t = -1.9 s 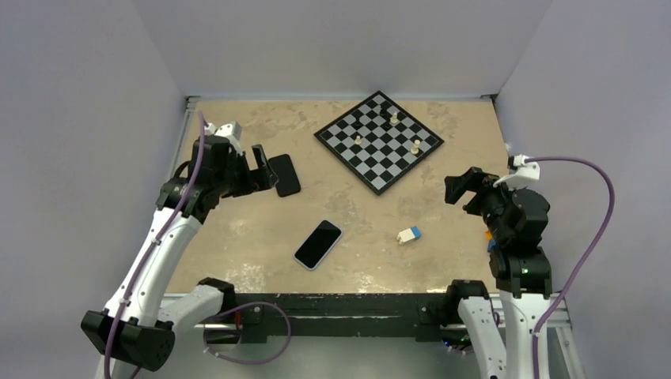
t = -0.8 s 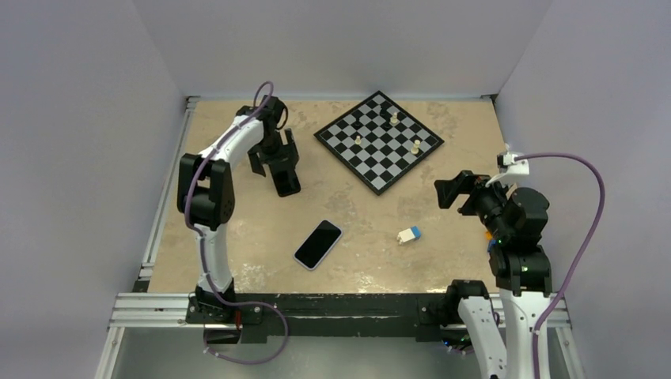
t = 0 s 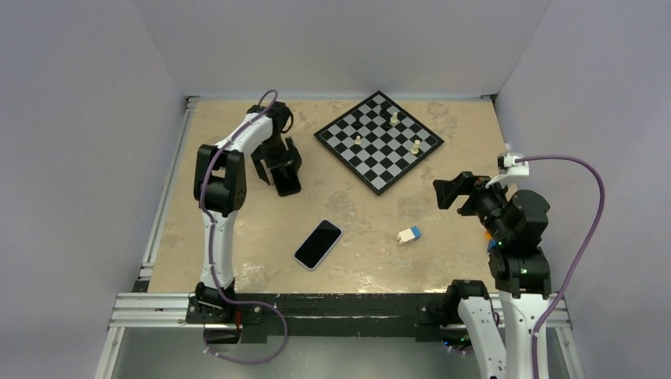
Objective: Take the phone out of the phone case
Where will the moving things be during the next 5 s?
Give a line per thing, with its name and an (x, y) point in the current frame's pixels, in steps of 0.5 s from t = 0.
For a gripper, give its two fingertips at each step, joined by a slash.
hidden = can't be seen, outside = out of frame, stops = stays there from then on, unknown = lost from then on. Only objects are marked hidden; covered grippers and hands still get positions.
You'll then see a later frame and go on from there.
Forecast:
black smartphone: (283, 175) (285, 175) (285, 177) (282, 197) (286, 214) (286, 214) (287, 214) (281, 213) (300, 202) (322, 207) (323, 210)
black phone case: (283, 175) (285, 175) (285, 177) (282, 197) (286, 214) (286, 214) (287, 214) (281, 213) (300, 202) (322, 207) (323, 210)
robot's left gripper: (270, 184)/(296, 175) (275, 186)/(301, 177) (280, 187)/(300, 180) (273, 213)/(295, 205) (275, 210)/(303, 202) (270, 212)/(297, 202) (276, 214)/(296, 205) (268, 208)/(291, 200) (306, 191)/(325, 201) (318, 200)/(334, 218) (316, 203)/(332, 220)
robot's right gripper: (436, 180)/(467, 180) (435, 180)/(466, 181) (435, 180)/(465, 181) (435, 179)/(465, 180) (434, 180)/(463, 180) (434, 181)/(464, 181) (431, 183)/(460, 183) (420, 187)/(446, 189) (377, 198)/(396, 200) (345, 185)/(356, 185) (328, 198)/(334, 198)

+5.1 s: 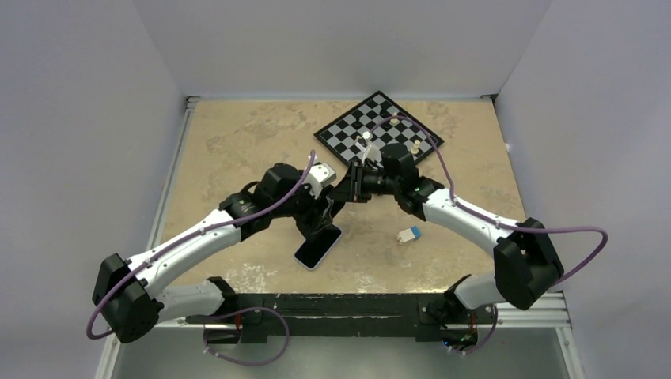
black smartphone: (323, 211) (326, 207) (338, 188) (335, 191) (341, 203) (344, 210) (344, 209) (345, 197) (340, 193) (338, 195) (336, 200)
black phone case: (323, 211) (326, 207) (338, 188) (335, 191) (341, 203) (344, 210) (344, 209) (345, 197) (340, 193) (338, 195) (336, 200)
robot's left gripper: (315, 202)/(331, 219) (297, 184)/(325, 198) (292, 189)/(312, 180) (327, 176)/(328, 175) (341, 190)/(342, 190) (345, 202)/(345, 202) (331, 186)/(337, 189) (339, 181)/(340, 181) stops
robot's right gripper: (328, 197)/(330, 197) (337, 195)/(338, 195) (357, 176)/(357, 177) (352, 178)/(351, 178) (343, 201)/(341, 200) (343, 214)/(342, 212) (343, 209)/(343, 209) (345, 193)/(345, 193) (347, 196)/(347, 190) (355, 221)/(354, 209) (355, 230)/(352, 222)

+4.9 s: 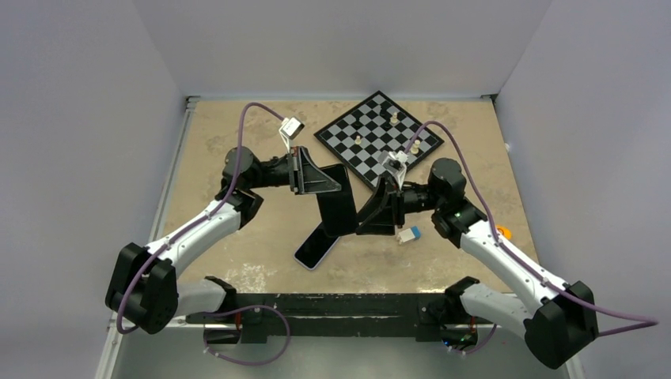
black smartphone: (337, 200) (331, 198) (326, 196) (324, 173) (327, 149) (330, 163) (326, 174) (328, 175) (328, 175) (327, 174) (325, 170)
black phone case: (337, 200) (331, 198) (326, 196) (324, 173) (327, 149) (330, 163) (326, 174) (328, 175) (328, 175) (327, 174) (325, 170)
robot's left gripper: (341, 185)/(341, 185) (340, 187)/(339, 187) (338, 180)/(336, 180) (340, 157)/(339, 156) (337, 127)/(336, 126) (340, 147)/(340, 145) (336, 156)/(337, 155) stops
robot's right gripper: (356, 230)/(353, 220) (346, 235)/(346, 234) (336, 230)/(335, 228) (327, 202)/(327, 199) (340, 174)/(341, 173) (345, 198)/(357, 189) (341, 201)/(344, 198) (337, 202)/(339, 201) (340, 204)/(343, 202) (340, 204)/(342, 202) (331, 194)/(332, 194)

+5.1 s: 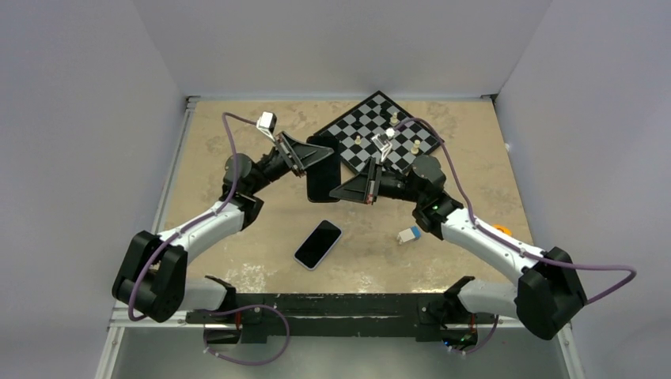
black smartphone: (324, 169) (340, 153) (341, 154) (341, 155) (341, 155) (343, 152) (343, 152) (343, 157) (343, 175) (342, 198) (346, 199)
black phone case: (324, 169) (340, 153) (341, 154) (341, 155) (341, 155) (343, 152) (343, 152) (343, 157) (331, 158) (309, 156) (306, 154)
robot's left gripper: (334, 152)/(334, 150) (326, 167)/(325, 166) (322, 181)/(323, 192) (327, 185)/(328, 193) (329, 184)/(330, 192) (330, 182)/(331, 186) (335, 176)/(335, 179) (338, 174)/(338, 174) (322, 174)/(323, 173) (308, 172)/(309, 171) (308, 171)/(310, 170)
robot's right gripper: (330, 192)/(330, 192) (346, 180)/(346, 180) (348, 183)/(348, 183) (348, 182)/(348, 182) (348, 182)/(348, 182) (349, 180)/(348, 180) (347, 182)/(347, 182) (347, 182)/(347, 182) (344, 207)/(344, 207) (350, 221)/(350, 221) (351, 221)/(352, 221)

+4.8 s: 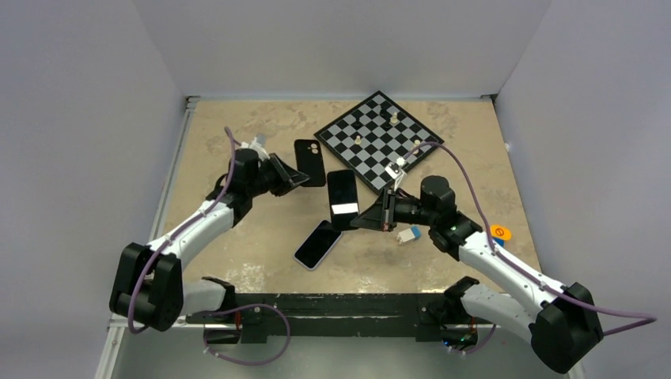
black smartphone: (343, 200) (351, 198) (358, 202) (363, 205) (364, 207) (363, 217) (363, 221) (362, 220) (359, 220) (357, 220) (360, 224)
black phone case: (309, 162) (302, 140) (298, 134) (296, 138) (294, 145) stops
robot's left gripper: (306, 178)/(307, 177) (294, 153)/(296, 152) (292, 148)/(295, 147) (290, 150)/(292, 149) (286, 154)/(290, 151) (278, 159)/(288, 153) (266, 149)/(281, 142) (287, 215)/(306, 213) (287, 216)/(305, 216) (291, 215)/(310, 215) (291, 219)/(310, 219)
robot's right gripper: (351, 222)/(352, 222) (356, 221)/(356, 221) (368, 224)/(368, 224) (370, 228)/(370, 228) (370, 228)/(370, 228) (370, 243)/(371, 243) (370, 248)/(370, 248) (368, 239)/(369, 239) stops

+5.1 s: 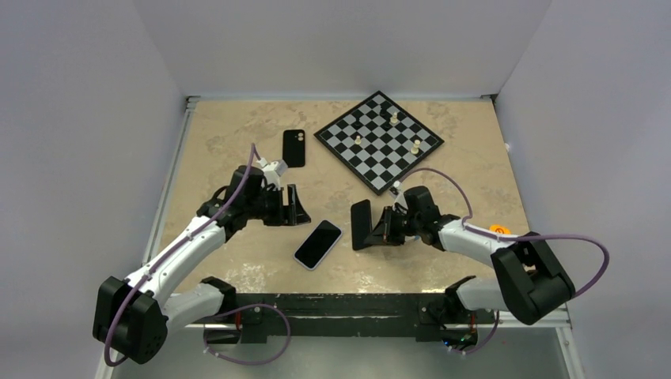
robot's left gripper: (291, 219)/(310, 219) (290, 219)/(312, 219) (297, 226)/(321, 229) (304, 232)/(329, 245) (311, 233)/(334, 247) (313, 235)/(334, 249) (314, 236)/(333, 249) (305, 230)/(325, 243) (306, 219)/(324, 236) (316, 222)/(331, 240) (315, 224)/(331, 242)
robot's right gripper: (366, 241)/(367, 241) (366, 239)/(371, 240) (368, 216)/(384, 214) (374, 217)/(389, 213) (375, 218)/(391, 214) (376, 220)/(391, 217) (377, 221)/(392, 218) (381, 218)/(405, 218) (368, 223)/(386, 222) (335, 218)/(346, 216) (324, 234)/(325, 234)

